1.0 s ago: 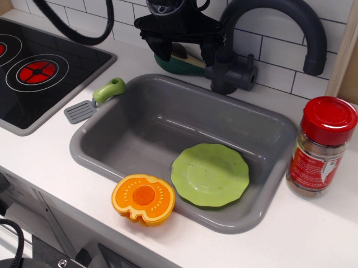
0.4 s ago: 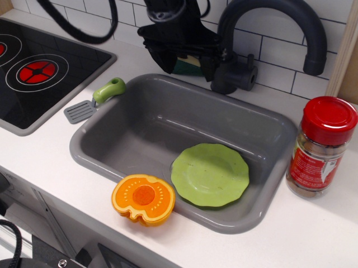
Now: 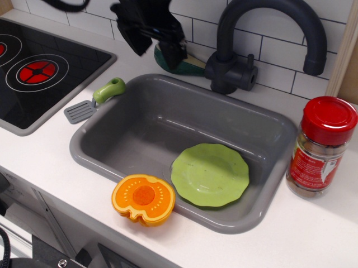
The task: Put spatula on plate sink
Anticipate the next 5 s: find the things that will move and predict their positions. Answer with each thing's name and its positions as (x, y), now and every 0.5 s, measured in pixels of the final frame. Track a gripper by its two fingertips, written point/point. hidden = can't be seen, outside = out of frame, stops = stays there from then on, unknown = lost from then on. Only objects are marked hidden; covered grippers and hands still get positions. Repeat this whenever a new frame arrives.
green-handled gray spatula: (96, 100) (96, 100) (96, 100) (96, 100) (96, 102) (101, 93) (152, 98) (176, 127) (199, 157) (208, 164) (210, 167)
black robot gripper: (140, 55)/(174, 68) (116, 55)/(140, 74) (96, 63)/(116, 83) (96, 81)/(116, 100) (105, 98)/(118, 111) (108, 87)/(122, 99) (152, 91)/(172, 100) (175, 121)/(196, 129) (198, 150)/(219, 159) (201, 148)/(231, 161) (195, 136)/(238, 155)

